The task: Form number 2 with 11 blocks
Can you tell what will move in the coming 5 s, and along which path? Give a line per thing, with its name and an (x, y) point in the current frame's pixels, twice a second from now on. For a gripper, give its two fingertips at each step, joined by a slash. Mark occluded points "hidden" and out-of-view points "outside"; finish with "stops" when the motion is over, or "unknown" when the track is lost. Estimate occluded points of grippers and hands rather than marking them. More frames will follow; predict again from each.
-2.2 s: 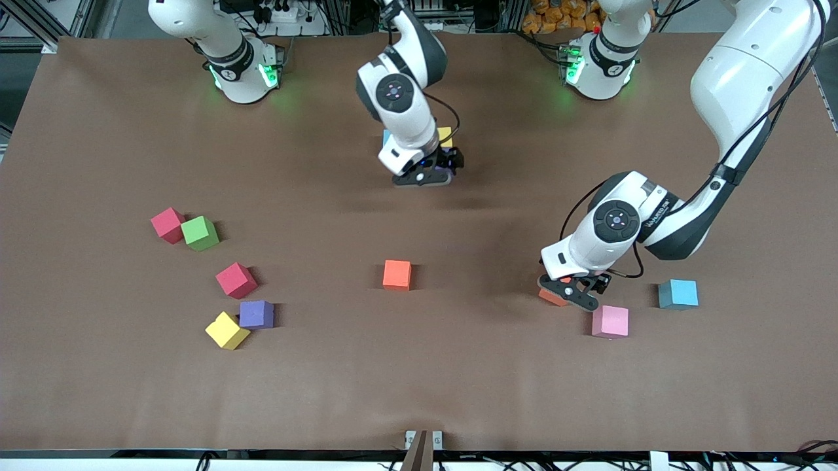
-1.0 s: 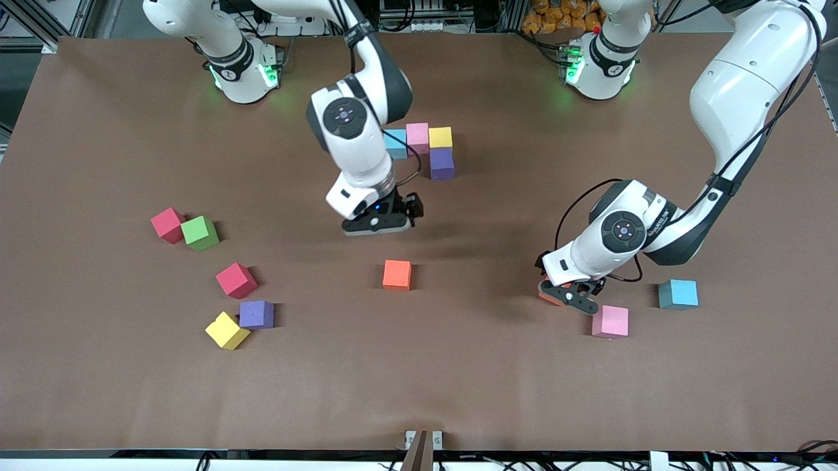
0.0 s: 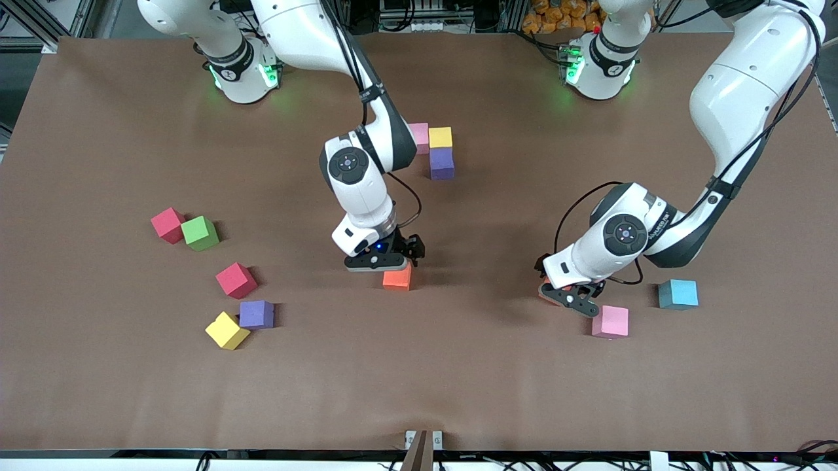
orange block: (397, 275) (397, 275) (397, 275) (397, 275) (398, 276) (404, 274) (416, 257) (427, 233) (435, 209) (440, 197) (444, 190)
orange block: (554, 290) (554, 290) (554, 290) (554, 290) (553, 290) (553, 290) (555, 293) (569, 289) (593, 277) stops
robot's left gripper: (543, 275)/(577, 291) (543, 277)/(577, 292) (543, 277)/(576, 291) (543, 277)/(574, 291) (545, 278)/(571, 290) (547, 281)/(568, 290) (551, 286)/(571, 295) (557, 288)/(579, 296) (581, 276)/(606, 284) stops
robot's right gripper: (379, 265)/(414, 264) (380, 272)/(415, 271) (380, 276)/(414, 275) (382, 277)/(416, 276) (390, 280)/(410, 279) (395, 276)/(415, 276) (412, 258)/(432, 256) (417, 234)/(437, 231) (427, 208)/(446, 205) (431, 197)/(450, 195) (435, 190)/(454, 188)

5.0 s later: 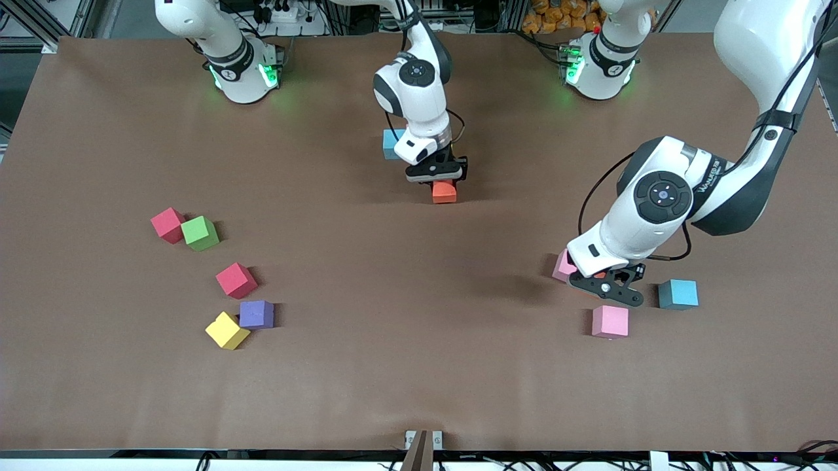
orange block: (593, 271) (593, 271) (593, 271) (595, 271) (598, 272) (598, 272) (598, 272) (597, 272) (583, 270) (543, 258) (496, 236)
robot's left gripper: (580, 271)/(605, 279) (579, 270)/(605, 279) (581, 271)/(606, 279) (580, 271)/(606, 279) (583, 271)/(608, 279) (584, 272)/(609, 280) (584, 272)/(609, 280) (584, 272)/(609, 280) (573, 265)/(598, 273) (546, 253)/(571, 258) (496, 229)/(521, 236)
robot's right gripper: (435, 190)/(454, 189) (434, 186)/(453, 184) (433, 186)/(452, 184) (432, 188)/(451, 186) (433, 187)/(452, 186) (434, 185)/(453, 183) (431, 185)/(457, 182) (428, 186)/(461, 184) (403, 204)/(438, 201) (328, 246)/(365, 235) (270, 271)/(305, 255)

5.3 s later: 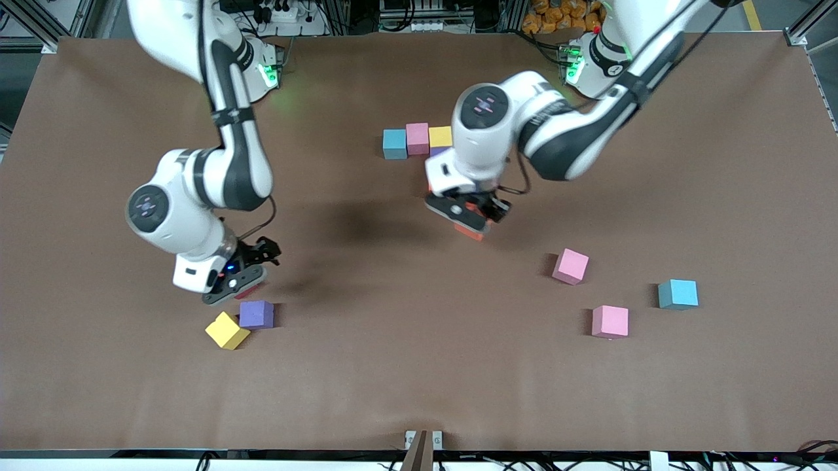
orange block: (471, 225) (439, 209) (415, 193) (409, 189) stops
red block: (236, 280) (239, 282) (240, 283) (243, 283) (246, 283) (250, 283) (260, 283) (266, 280) (274, 278) (284, 276) (295, 272)
robot's left gripper: (464, 210)/(486, 220) (434, 195)/(450, 210) (407, 177)/(419, 193) (400, 179)/(408, 196) (401, 176)/(408, 194) (407, 175)/(412, 192) (408, 174)/(411, 192) (403, 171)/(405, 189) (407, 175)/(408, 193) stops
robot's right gripper: (242, 282)/(275, 263) (222, 290)/(250, 267) (221, 293)/(248, 270) (220, 292)/(244, 271) (227, 289)/(242, 276) (238, 287)/(252, 273) (247, 286)/(260, 271) (252, 284)/(265, 270) (265, 281)/(277, 266) (270, 280)/(283, 264) (285, 275)/(297, 260)

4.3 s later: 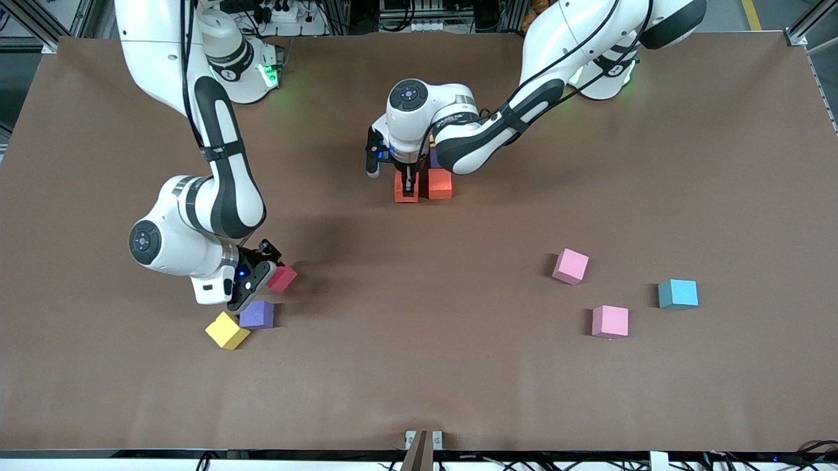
red block: (280, 277) (292, 273) (303, 269) (309, 267) (310, 267) (310, 267) (311, 266) (314, 265) (316, 264) (316, 264) (322, 261)
robot's left gripper: (408, 175)/(408, 193) (411, 173)/(411, 191) (413, 174)/(413, 192) (415, 176)/(415, 194) (417, 176)/(417, 194) (417, 175)/(418, 193) (418, 175)/(418, 193) (419, 170)/(419, 195) (418, 167)/(419, 196) (415, 162)/(416, 192) (442, 163)/(446, 197)
robot's right gripper: (268, 280)/(281, 265) (281, 277)/(293, 261) (293, 272)/(305, 257) (299, 270)/(311, 254) (299, 270)/(311, 254) (299, 270)/(311, 254) (299, 270)/(311, 254) (306, 267)/(318, 252) stops

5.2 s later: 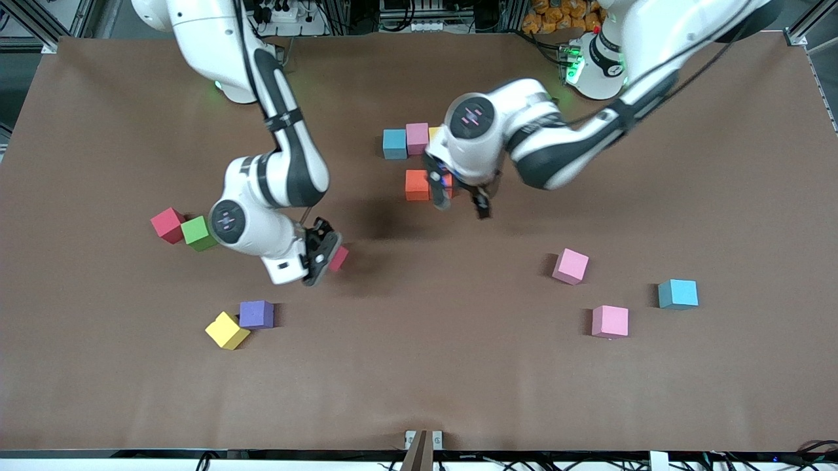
red block: (333, 256) (348, 239) (361, 223) (373, 210) (382, 201) (390, 192) (393, 189) stops
robot's left gripper: (468, 174)/(477, 208) (565, 218)/(591, 251) (614, 231)/(646, 260) (603, 235)/(639, 254) (584, 237)/(620, 253) (571, 243)/(607, 256) (562, 251)/(597, 262) (563, 254)/(598, 264) (560, 257)/(595, 268) stops
robot's right gripper: (322, 262)/(332, 245) (345, 246)/(350, 227) (359, 224)/(361, 206) (368, 215)/(370, 197) (378, 205)/(379, 187) (387, 196)/(388, 179) (390, 194)/(391, 178) (394, 194)/(395, 177) (394, 195)/(396, 174) (393, 198)/(396, 169) (374, 203)/(380, 170)

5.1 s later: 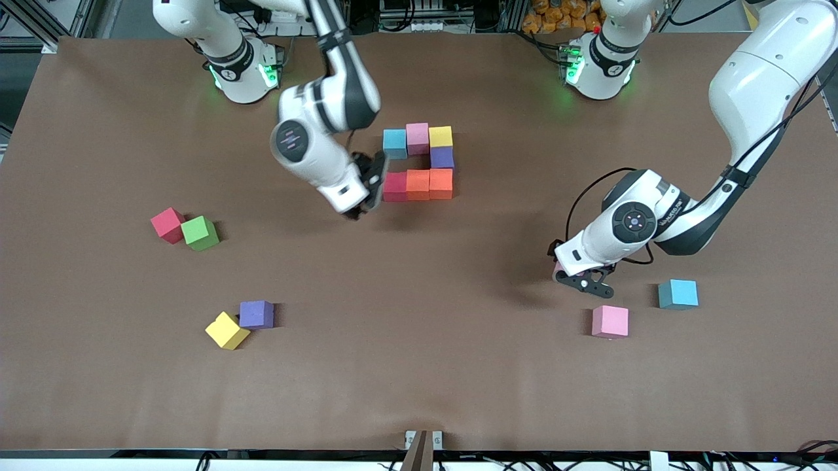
pink block: (570, 266) (565, 267) (553, 268) (511, 263) (473, 254) (434, 237) (421, 231) (415, 226) (411, 222) (407, 219) (405, 216)
robot's left gripper: (557, 259)/(588, 270) (561, 262)/(581, 270) (547, 260)/(566, 269) (505, 256)/(524, 263) (466, 246)/(487, 252) (426, 227)/(446, 233) (413, 221)/(434, 225) (402, 218)/(423, 221) (395, 219)/(415, 221) (393, 217)/(413, 219) (391, 212)/(410, 214)
robot's right gripper: (365, 210)/(372, 176) (284, 254)/(300, 220) (240, 279)/(257, 245) (260, 321)/(265, 285) (259, 338)/(260, 302) (246, 343)/(249, 306) (239, 338)/(252, 303) (241, 334)/(260, 302) (247, 331)/(267, 301) (251, 329)/(268, 304) (264, 325)/(277, 309)

